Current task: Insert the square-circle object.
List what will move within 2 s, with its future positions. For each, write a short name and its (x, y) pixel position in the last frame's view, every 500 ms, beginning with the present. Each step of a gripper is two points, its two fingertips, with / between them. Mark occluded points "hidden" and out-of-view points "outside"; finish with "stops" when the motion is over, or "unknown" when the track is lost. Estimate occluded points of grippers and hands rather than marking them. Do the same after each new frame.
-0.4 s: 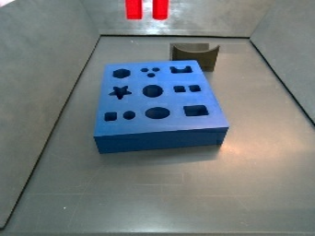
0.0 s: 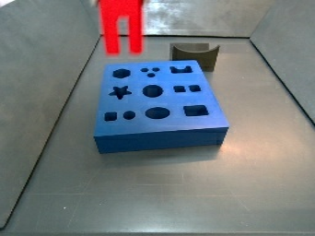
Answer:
red two-pronged square-circle peg: (122, 14) (110, 52) (112, 80) (117, 94) (117, 106)
robot gripper: (99, 11)/(143, 10) (89, 53)/(133, 52) (92, 80)/(132, 78) (98, 95)/(136, 95) (99, 108)/(135, 108)

